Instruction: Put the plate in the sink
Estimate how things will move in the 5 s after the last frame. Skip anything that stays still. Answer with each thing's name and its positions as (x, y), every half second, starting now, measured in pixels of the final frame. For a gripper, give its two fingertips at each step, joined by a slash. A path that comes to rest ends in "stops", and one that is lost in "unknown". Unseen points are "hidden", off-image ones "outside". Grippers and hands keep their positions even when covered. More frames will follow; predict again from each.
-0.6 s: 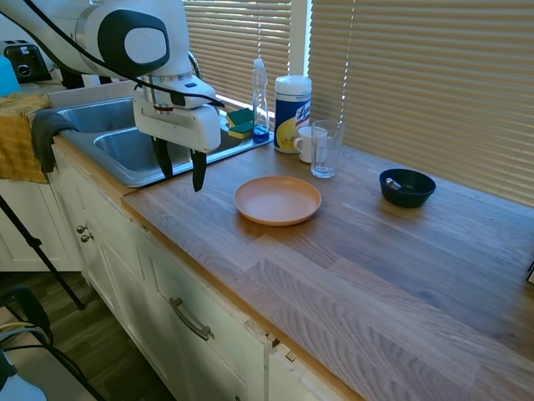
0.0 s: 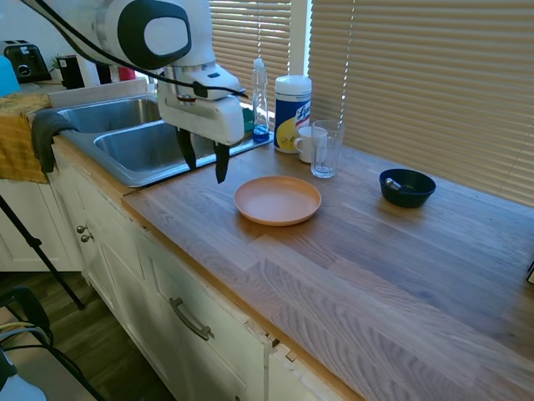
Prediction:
orange plate: (277, 200) (277, 200) (277, 200) (277, 200) (275, 200) (273, 199) (269, 196) (270, 195) (268, 193) (254, 167) (217, 129)
gripper: (219, 179)/(192, 168) (274, 187)/(248, 172) (310, 211)/(285, 191) (311, 220)/(286, 197) (311, 220)/(286, 197) (306, 217)/(285, 197) (303, 213)/(293, 203) (299, 210)/(298, 209) (299, 210)/(298, 209) (290, 179)/(290, 179) (250, 130)/(250, 130)

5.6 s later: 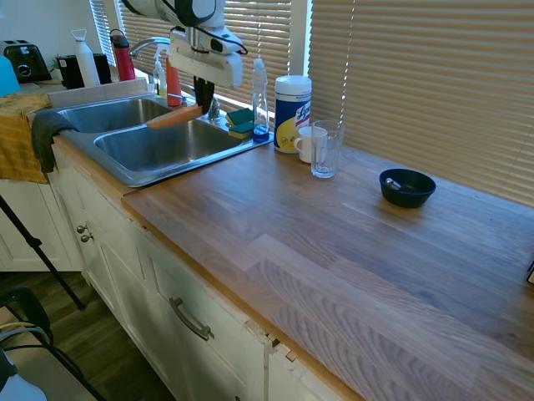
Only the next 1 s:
orange plate: (175, 116) (172, 137) (170, 158)
gripper: (206, 109)/(206, 109) (193, 130)/(193, 130) (195, 153)/(195, 153)

